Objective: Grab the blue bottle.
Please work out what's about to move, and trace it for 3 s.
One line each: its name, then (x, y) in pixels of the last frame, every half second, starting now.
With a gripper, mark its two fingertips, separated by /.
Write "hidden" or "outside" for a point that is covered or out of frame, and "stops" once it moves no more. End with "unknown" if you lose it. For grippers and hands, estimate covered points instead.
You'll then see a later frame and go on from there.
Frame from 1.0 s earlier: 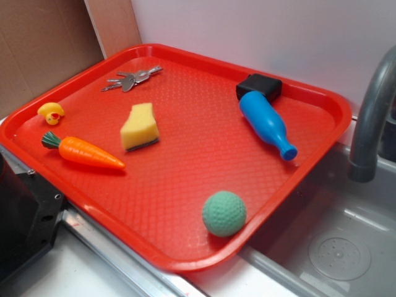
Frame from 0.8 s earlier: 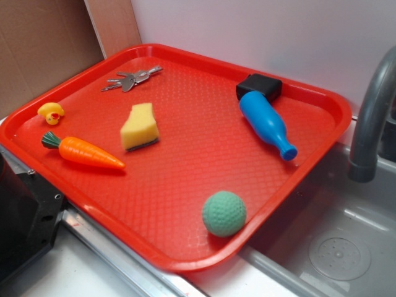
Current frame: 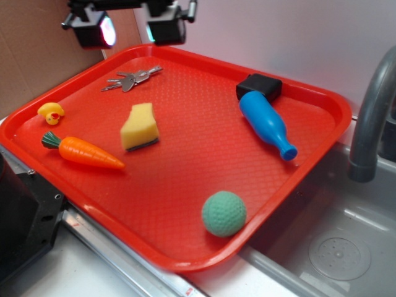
blue plastic bottle: (266, 123) (266, 123) (266, 123) (264, 123) (227, 105) (147, 52) (67, 0)
robot's right gripper: (115, 42)/(170, 37) (125, 44)/(181, 36) (208, 87)/(261, 85) (238, 104)/(290, 104) (236, 133)/(281, 134) (167, 83)/(205, 83) (79, 13)/outside

